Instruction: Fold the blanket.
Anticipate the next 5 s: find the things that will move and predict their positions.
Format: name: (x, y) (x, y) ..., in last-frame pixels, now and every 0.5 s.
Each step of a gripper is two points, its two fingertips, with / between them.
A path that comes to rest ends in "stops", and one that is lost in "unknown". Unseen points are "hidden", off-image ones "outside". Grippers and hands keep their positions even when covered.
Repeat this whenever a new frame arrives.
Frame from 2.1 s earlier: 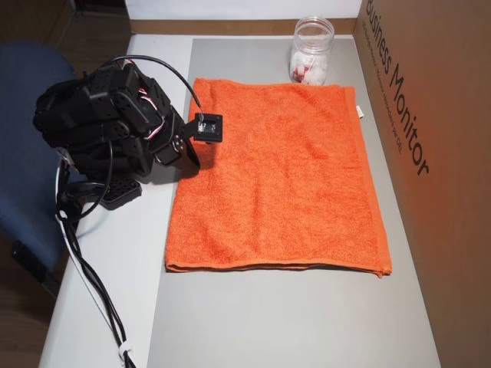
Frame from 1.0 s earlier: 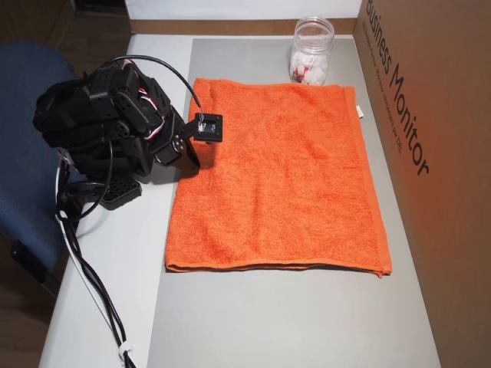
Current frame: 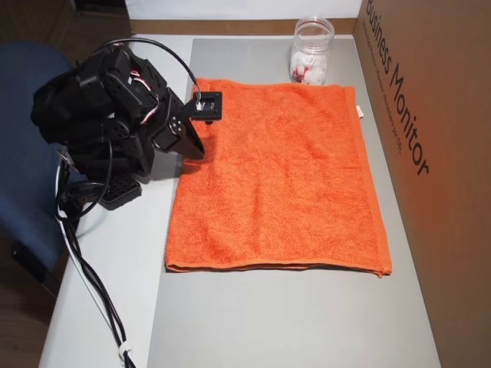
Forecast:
black robot gripper: (201, 159)/(204, 154) (203, 145)/(207, 140) (196, 157)/(201, 152) (160, 167)/(170, 162) (140, 190)/(158, 178) (133, 217)/(157, 202) (137, 241)/(166, 221) (143, 260)/(174, 237) (149, 271)/(180, 247) (154, 273)/(184, 248) (159, 272)/(185, 250)

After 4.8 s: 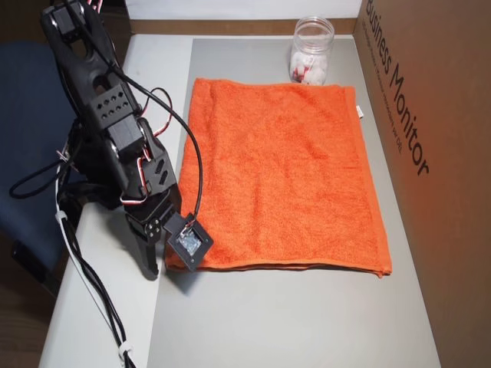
orange towel: (277, 179) (278, 179) (279, 179) (279, 179) (281, 179) (282, 178) (286, 177) (291, 175) (296, 172) (300, 169) (304, 165)
black robot gripper: (155, 275)/(184, 250) (165, 267)/(186, 249) (176, 259)/(189, 248) (185, 252)/(191, 247) (187, 252)/(193, 247) (193, 241)/(199, 235) (206, 221)/(212, 215) (222, 197)/(228, 191) (239, 173)/(244, 166) (253, 146)/(258, 139) (267, 122)/(271, 115)

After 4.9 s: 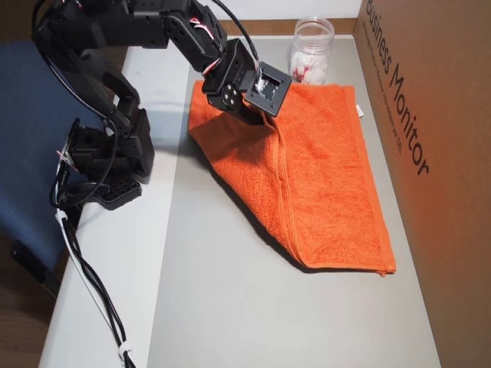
orange towel: (303, 166) (307, 163) (309, 158) (310, 152) (311, 143) (312, 138) (312, 141) (313, 144) (313, 145) stops
black robot gripper: (262, 124)/(267, 117) (285, 111)/(289, 104) (301, 91)/(305, 83) (316, 79)/(319, 71) (327, 63)/(330, 55) (334, 57)/(336, 50) (336, 69)/(337, 61) (335, 78)/(337, 70) (335, 86)/(337, 78) (338, 94)/(336, 79) (341, 101)/(335, 79)

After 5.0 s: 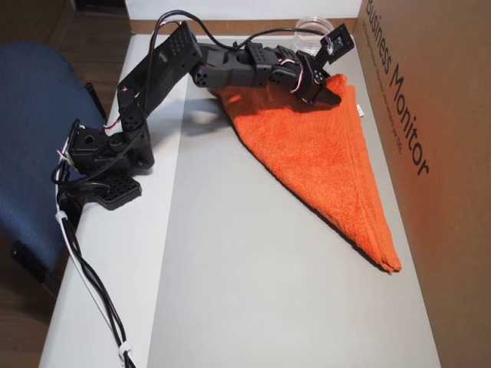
black robot gripper: (341, 101)/(335, 79) (344, 74)/(339, 50) (335, 61)/(330, 37) (304, 68)/(302, 49) (274, 78)/(275, 64) (248, 89)/(250, 81) (233, 103)/(236, 97) (234, 113)/(236, 107) (222, 97)/(225, 91) (218, 85)/(220, 79) (217, 89)/(219, 83)

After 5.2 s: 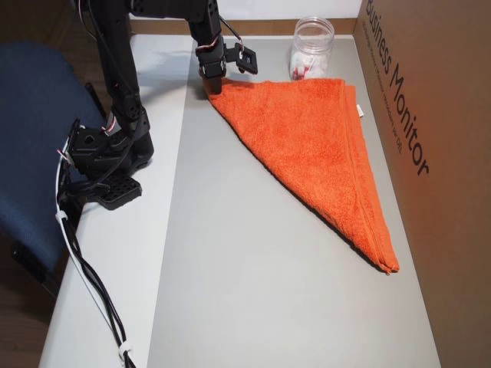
black robot gripper: (216, 94)/(219, 88) (216, 87)/(219, 81) (212, 69)/(215, 62) (206, 77)/(210, 64) (199, 84)/(206, 67) (196, 90)/(204, 70) (197, 94)/(205, 74) (201, 88)/(205, 76) (201, 83)/(204, 76) (203, 72)/(207, 65) (208, 56)/(212, 49)

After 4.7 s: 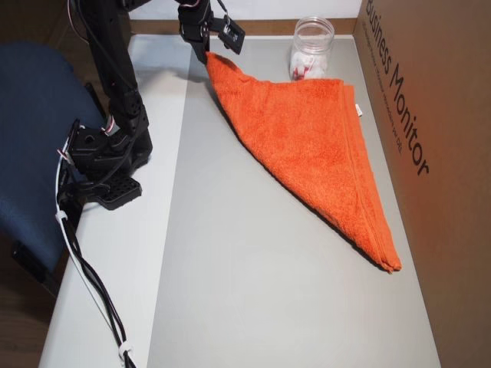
orange towel: (312, 148) (313, 147) (315, 146) (317, 145) (319, 144) (323, 149) (322, 155) stops
black robot gripper: (205, 64)/(209, 57) (210, 51)/(214, 44) (223, 45)/(227, 38) (239, 41)/(243, 33) (255, 37)/(259, 29) (281, 52)/(286, 44) (315, 79)/(320, 71) (306, 88)/(311, 80) (278, 71)/(280, 63) (299, 54)/(300, 47) (310, 65)/(307, 51)

